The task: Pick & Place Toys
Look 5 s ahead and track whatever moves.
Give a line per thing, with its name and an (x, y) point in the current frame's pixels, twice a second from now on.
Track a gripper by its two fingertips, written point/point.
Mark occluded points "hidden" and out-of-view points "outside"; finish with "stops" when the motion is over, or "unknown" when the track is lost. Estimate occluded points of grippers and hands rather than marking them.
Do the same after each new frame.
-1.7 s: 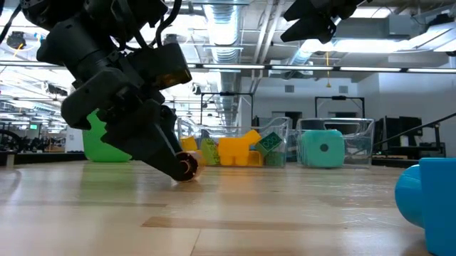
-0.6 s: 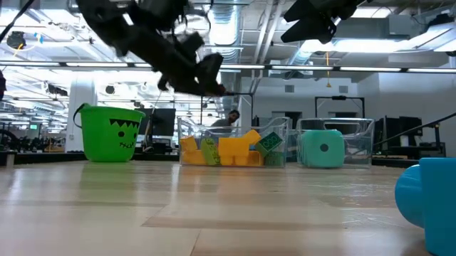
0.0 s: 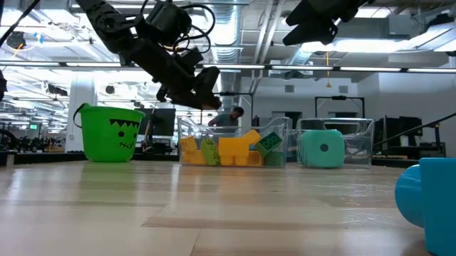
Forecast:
robot's left gripper: (206, 108)/(216, 106) (204, 108)/(218, 106) (222, 80)/(232, 67) outside outside outside outside outside outside stops
robot's right gripper: (287, 24)/(284, 43) (287, 24)/(284, 43) (289, 27)/(285, 45) (292, 23)/(288, 44) outside outside outside outside/(348, 27) (386, 44)/(343, 70) outside/(386, 85) outside

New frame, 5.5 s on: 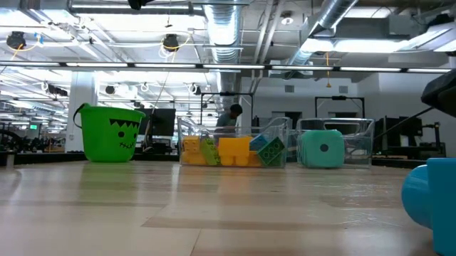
long blue building block: (441, 203) (430, 203) (420, 201) (391, 156) (329, 59) (283, 10) (264, 4) (246, 7) (238, 5) (232, 10) (216, 40)
robot's left gripper: outside outside outside outside (203, 8)/outside (217, 16)/outside (220, 4)/outside (220, 3)/outside (219, 0)/outside outside (213, 33)/(214, 21)
robot's right gripper: outside outside/(430, 225) outside/(383, 212) (421, 228)/(359, 188) (278, 52)/(279, 32) (250, 27)/(258, 0) (232, 5)/outside (213, 13)/outside (207, 7)/outside (198, 4)/outside outside

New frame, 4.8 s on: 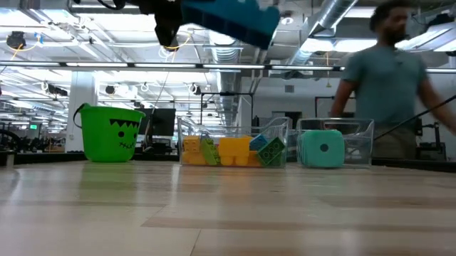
long blue building block: (229, 18) (196, 73) (209, 81) (218, 102) (220, 114) (215, 127) (212, 137) stops
robot's left gripper: (216, 12)/outside (190, 63)/(193, 56) (199, 56)/(205, 51) (214, 96)/(220, 92) (212, 107)/(217, 104) (208, 109)/(216, 104) (213, 70)/(221, 56) (182, 34)/(181, 29) (134, 37)/(134, 37) (125, 59)/(125, 59) (117, 67)/(117, 66)
robot's right gripper: outside outside outside (330, 63)/(336, 50) (327, 62)/(332, 49) (321, 66)/(326, 53) (322, 66)/(326, 52) (333, 76)/(338, 64) (315, 80)/(324, 68) (319, 80)/(326, 70) (323, 80)/(331, 72)

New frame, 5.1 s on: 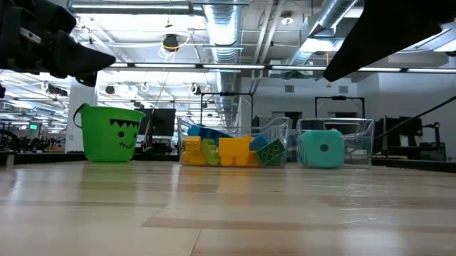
robot's left gripper: (115, 63)/(115, 63) (118, 63)/(118, 63) (127, 81)/(127, 81) (128, 95)/(127, 95) stops
robot's right gripper: (326, 79)/(333, 72) (340, 91)/(348, 84) (239, 59)/(254, 59) outside (181, 31)/(181, 31) (259, 49)/(259, 49) (300, 72)/(300, 72) (316, 63)/(316, 63) (315, 60)/(315, 60) (325, 68)/(325, 68) (340, 61)/(340, 61)

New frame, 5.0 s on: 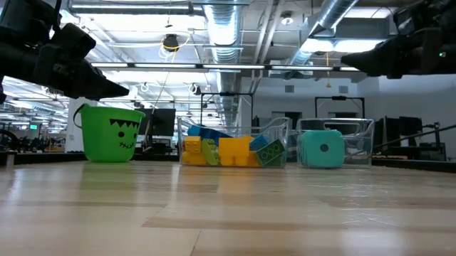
robot's right gripper: (340, 61)/(340, 61) (354, 67)/(354, 67) stops

